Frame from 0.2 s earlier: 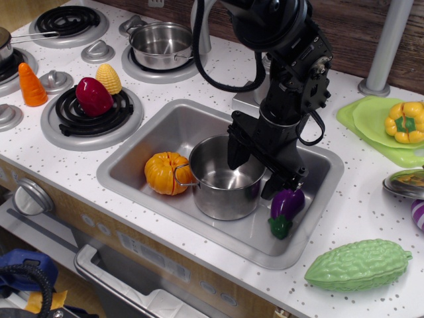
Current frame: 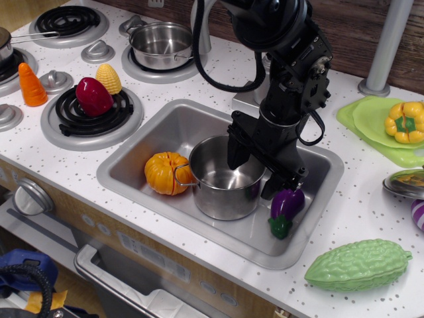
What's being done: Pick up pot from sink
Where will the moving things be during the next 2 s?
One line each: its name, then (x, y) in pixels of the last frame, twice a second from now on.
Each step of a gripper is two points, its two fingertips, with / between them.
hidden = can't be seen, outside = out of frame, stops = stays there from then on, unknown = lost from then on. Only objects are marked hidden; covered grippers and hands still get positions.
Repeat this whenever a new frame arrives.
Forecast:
tall steel pot: (227, 177) (227, 177) (221, 177) (212, 166) (220, 134)
orange toy pumpkin: (168, 173) (168, 173) (163, 178) (152, 187) (152, 187)
black robot gripper: (233, 168)/(266, 197) (227, 180)/(245, 210) (223, 190)/(232, 215) (229, 187)/(234, 199) (238, 158)/(244, 170)

